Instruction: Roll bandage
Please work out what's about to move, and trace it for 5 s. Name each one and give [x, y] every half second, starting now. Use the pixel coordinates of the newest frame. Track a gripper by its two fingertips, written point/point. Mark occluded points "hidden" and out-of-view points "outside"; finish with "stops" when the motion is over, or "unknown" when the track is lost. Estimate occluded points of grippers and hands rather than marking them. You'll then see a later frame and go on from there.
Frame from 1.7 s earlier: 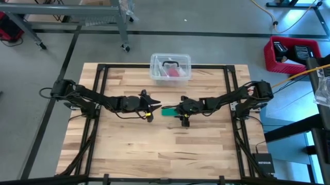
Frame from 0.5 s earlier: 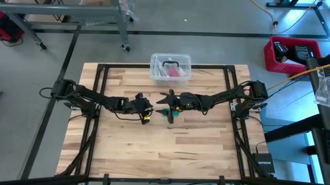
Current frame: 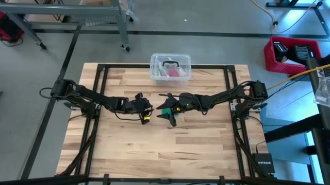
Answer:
clear plastic bag: [326, 89] hidden hidden hidden [185, 138] [185, 138] [185, 138] [181, 137] [175, 136] [171, 135] [171, 135]
robot's left gripper: [153, 107]/[154, 110] [153, 107]/[154, 110] [153, 107]/[154, 110] [153, 107]/[154, 110] [153, 107]/[154, 110] [153, 107]/[154, 110] [154, 107]/[155, 110] [158, 119]/[158, 122] [159, 125]/[160, 127] [159, 130]/[160, 132] [157, 132]/[158, 134]
robot's right gripper: [157, 116]/[157, 109] [157, 116]/[157, 109] [155, 114]/[155, 107] [154, 112]/[154, 105] [154, 111]/[154, 104] [154, 107]/[155, 100] [169, 138]/[165, 132] [188, 136]/[186, 129] [177, 136]/[176, 128] [173, 134]/[173, 127] [173, 133]/[173, 126]

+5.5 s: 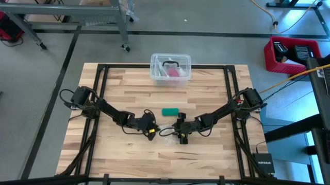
clear plastic bag: [170, 135] [170, 135] [169, 135] [168, 135] [166, 132] [166, 126] [166, 124] [165, 123] [165, 123] stops
robot's left gripper: [158, 127]/[159, 130] [159, 126]/[160, 128] [160, 127]/[161, 129] [158, 130]/[158, 130] [160, 123]/[160, 124] [158, 119]/[159, 120] [158, 118]/[158, 119] [158, 118]/[158, 119] [155, 111]/[157, 117] [161, 119]/[162, 125] [159, 118]/[160, 124]
robot's right gripper: [173, 133]/[173, 125] [173, 133]/[173, 125] [171, 133]/[171, 126] [171, 132]/[171, 124] [173, 129]/[172, 121] [170, 126]/[169, 117] [169, 123]/[168, 116] [169, 123]/[169, 122] [168, 123]/[168, 123] [165, 125]/[165, 124] [165, 124]/[165, 124]

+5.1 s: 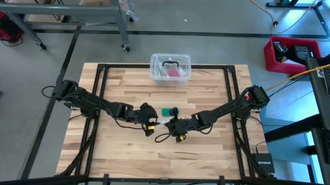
clear plastic bag: [162, 123] [161, 122] [158, 120] [156, 121] stops
robot's left gripper: [158, 117]/[160, 123] [159, 124]/[160, 127] [151, 113]/[151, 114] [153, 114]/[153, 114] [152, 120]/[152, 120] [152, 112]/[152, 113] stops
robot's right gripper: [165, 124]/[165, 124] [164, 124]/[163, 124] [162, 126]/[162, 125] [155, 122]/[155, 122] [151, 126]/[151, 126] [152, 128]/[152, 128] [155, 130]/[153, 124] [172, 120]/[171, 112] [171, 114]/[170, 106] [164, 115]/[164, 107] [165, 114]/[165, 108]

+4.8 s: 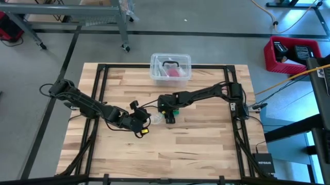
green bandage: [171, 112] [176, 109] [172, 112] [164, 117] [161, 119] [160, 118] [161, 119] [162, 123] [164, 120] [166, 114] [166, 113]
clear plastic bag: [154, 120] [154, 120] [157, 120] [160, 116] [160, 109] [160, 106] [161, 108] [160, 109] [161, 108] [163, 106] [163, 104]
robot's left gripper: [151, 114]/[151, 114] [151, 114]/[151, 114] [152, 115]/[152, 115] [159, 115]/[159, 116] [160, 114]/[160, 114] [161, 112]/[161, 113] [160, 114]/[160, 114] [161, 113]/[161, 113] [162, 118]/[162, 118] [163, 117]/[163, 117] [164, 112]/[164, 112]
robot's right gripper: [164, 116]/[164, 109] [168, 112]/[168, 109] [166, 111]/[165, 108] [158, 120]/[157, 117] [156, 125]/[156, 121] [156, 122]/[156, 119] [156, 121]/[155, 118] [160, 133]/[158, 131] [158, 123]/[158, 121] [161, 114]/[161, 112] [162, 112]/[163, 109]

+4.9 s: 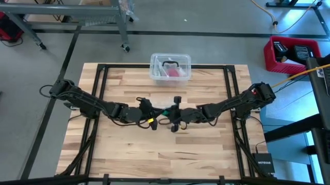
green bandage: [166, 113] [165, 113] [164, 115] [163, 114] [161, 113] [163, 120] [163, 122] [163, 123] [166, 122] [165, 128] [162, 119]
clear plastic bag: [163, 104] [163, 105] [162, 106] [161, 108] [160, 111] [163, 117] [164, 121] [164, 123] [166, 123] [163, 128] [162, 119]
robot's left gripper: [164, 112]/[164, 112] [162, 112]/[162, 112] [160, 113]/[160, 113] [161, 115]/[162, 115] [162, 117]/[163, 117] [161, 119]/[161, 119] [160, 122]/[160, 122] [160, 122]/[160, 122] [158, 122]/[158, 122] [148, 116]/[149, 122] [146, 124]/[147, 129]
robot's right gripper: [162, 112]/[163, 109] [162, 117]/[163, 109] [166, 120]/[165, 110] [166, 120]/[166, 119] [162, 120]/[162, 119] [183, 120]/[183, 117] [174, 123]/[173, 117] [169, 123]/[169, 121] [174, 117]/[174, 117] [171, 120]/[171, 120] [170, 113]/[170, 113]

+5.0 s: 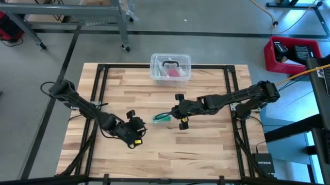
robot's left gripper: [146, 124]/[147, 129] [149, 122]/[151, 127] [150, 123]/[152, 128] [152, 121]/[152, 121] [151, 119]/[151, 119] [149, 119]/[149, 119] [147, 122]/[148, 125] stops

